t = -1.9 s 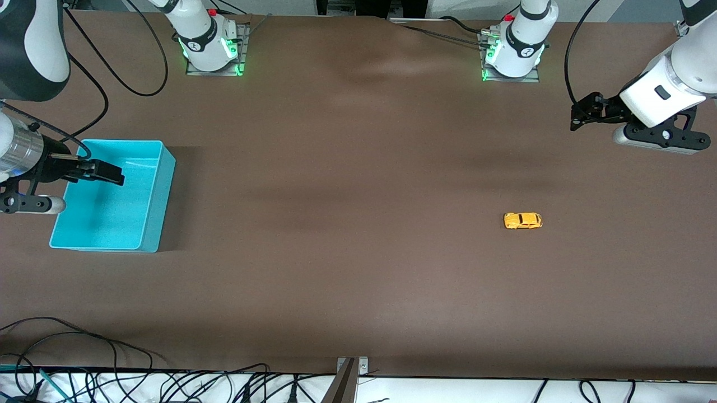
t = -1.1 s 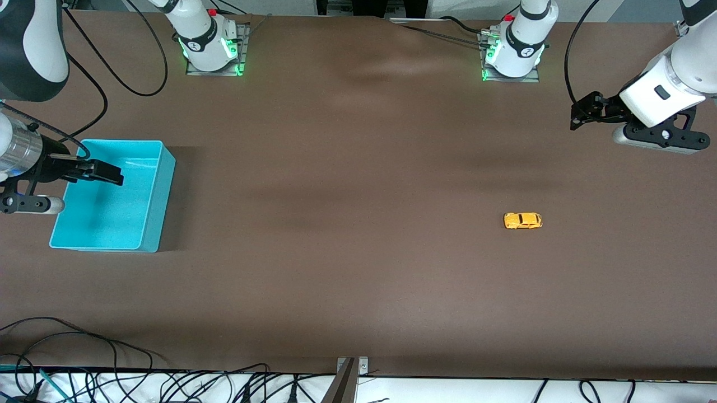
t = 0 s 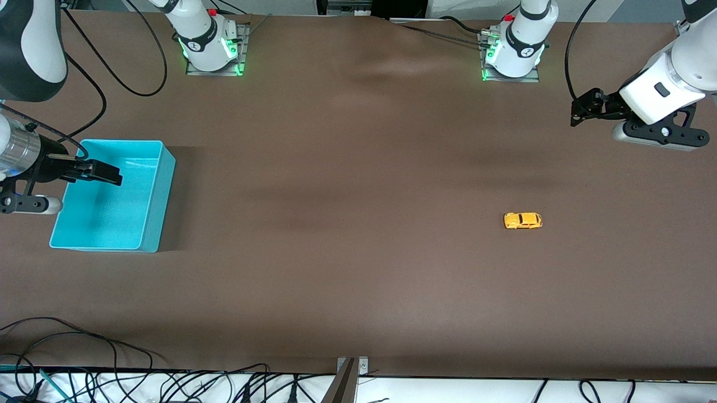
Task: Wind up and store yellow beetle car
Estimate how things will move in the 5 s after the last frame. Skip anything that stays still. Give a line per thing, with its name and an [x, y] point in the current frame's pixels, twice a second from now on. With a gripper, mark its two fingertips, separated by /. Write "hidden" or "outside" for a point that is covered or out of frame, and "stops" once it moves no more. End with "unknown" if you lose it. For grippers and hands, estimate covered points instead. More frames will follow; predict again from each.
robot's left gripper: [574, 121]/[617, 128] [575, 119]/[619, 126] [575, 119]/[619, 126] [573, 119]/[617, 126] [566, 127]/[604, 145] [565, 160]/[586, 191] [548, 179]/[561, 210] [532, 195]/[541, 224] [525, 204]/[531, 231] [523, 211]/[525, 226] [523, 212]/[525, 225]

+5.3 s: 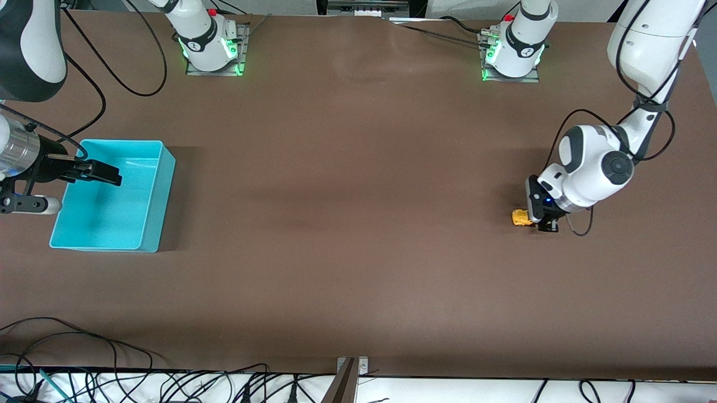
yellow beetle toy car: [531, 218] [569, 216] [581, 216] [592, 216] [575, 216] [454, 209] [296, 198] [196, 191] stops
robot's left gripper: [532, 212]/[533, 225] [572, 211]/[573, 224] [590, 211]/[592, 224] [595, 211]/[597, 224] [589, 205]/[593, 228] [595, 193]/[598, 224] [587, 185]/[591, 218] [585, 158]/[599, 192] [583, 128]/[614, 157] [568, 115]/[612, 132] [581, 100]/[629, 109]
robot's right gripper: [77, 178]/[118, 181] [77, 178]/[118, 181] [77, 178]/[117, 181] [77, 178]/[117, 181] [77, 178]/[117, 181] [77, 178]/[117, 181] [77, 178]/[117, 181] [77, 178]/[117, 181] [77, 178]/[117, 181] [105, 186]/[145, 181] [142, 210]/[172, 190]

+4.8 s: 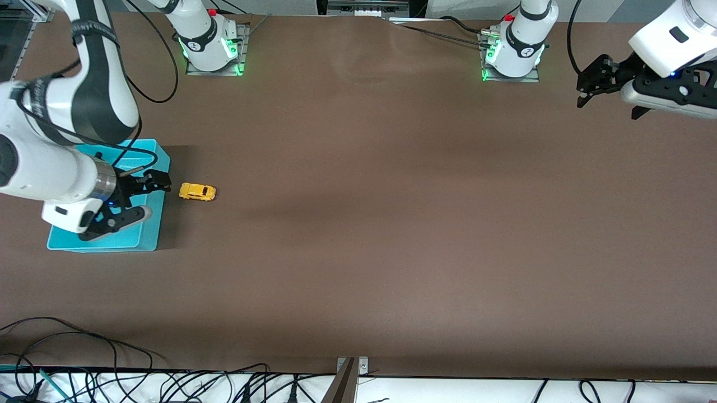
yellow beetle toy car: [197, 191] [197, 191] [197, 191] [197, 191] [197, 191] [194, 193] [190, 195] [171, 196] [111, 193] [110, 198] [117, 199]
robot's left gripper: [581, 103]/[630, 113] [587, 104]/[634, 110] [582, 113]/[627, 118] stops
robot's right gripper: [132, 203]/[167, 188] [161, 219]/[184, 193] [183, 208]/[195, 181] [188, 204]/[197, 177] [192, 201]/[199, 178] [194, 196]/[198, 183] [192, 198]/[196, 187] [165, 200]/[170, 187] [96, 198]/[104, 185] [104, 202]/[111, 190] [117, 204]/[123, 192]

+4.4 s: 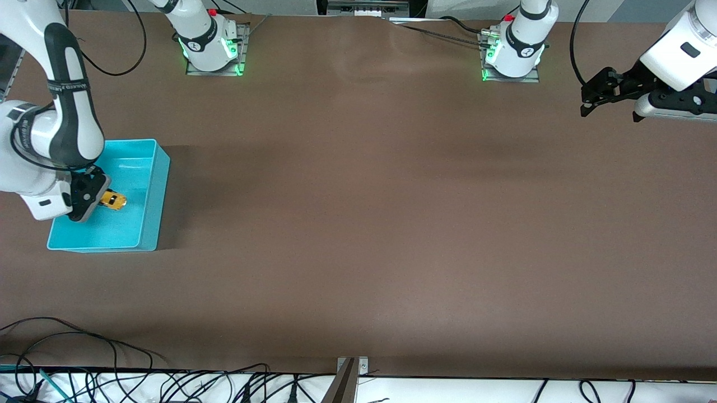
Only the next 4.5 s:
yellow beetle toy car: [109, 198] [116, 199] [123, 199] stops
robot's right gripper: [101, 202]/[108, 190] [117, 204]/[123, 192] [119, 204]/[125, 193] [114, 211]/[123, 195] [71, 206]/[97, 184] [52, 188]/[90, 177] [59, 177]/[100, 170] [59, 169]/[103, 164] [62, 161]/[106, 158] [67, 161]/[110, 159]

